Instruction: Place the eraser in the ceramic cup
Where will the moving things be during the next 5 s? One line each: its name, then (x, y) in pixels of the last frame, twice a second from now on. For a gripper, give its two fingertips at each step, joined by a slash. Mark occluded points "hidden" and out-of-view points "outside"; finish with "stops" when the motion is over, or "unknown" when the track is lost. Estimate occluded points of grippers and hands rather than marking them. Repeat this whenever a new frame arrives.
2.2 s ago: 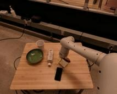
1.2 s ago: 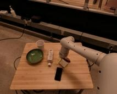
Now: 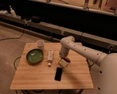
black rectangular eraser: (59, 74) (59, 74) (59, 74) (59, 74) (59, 74) (59, 74) (59, 74) (59, 74) (60, 75) (59, 73) (60, 69)
robot's right gripper: (66, 59)/(58, 65) (67, 57)/(57, 62) (67, 58)/(56, 62) (65, 65)/(54, 64) (66, 66)/(54, 65) (70, 71)/(58, 68) (66, 73)/(54, 70) (66, 73)/(54, 70) (64, 73)/(58, 72) (62, 71)/(59, 71) (62, 63)/(59, 62)

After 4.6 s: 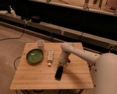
black rectangular eraser: (59, 73) (60, 68) (60, 62) (59, 57) (54, 50) (52, 47) (50, 45) (47, 42) (45, 41) (42, 40) (40, 41)
robot's right gripper: (61, 70)/(59, 70) (62, 62)/(60, 60) (63, 58)/(61, 57) (63, 55)/(61, 54) (58, 50)/(57, 48) (56, 48)/(55, 46) (55, 45)/(54, 43) (52, 43)/(51, 41) (50, 41)/(49, 39) (46, 40)/(45, 38) (44, 42)/(44, 40)

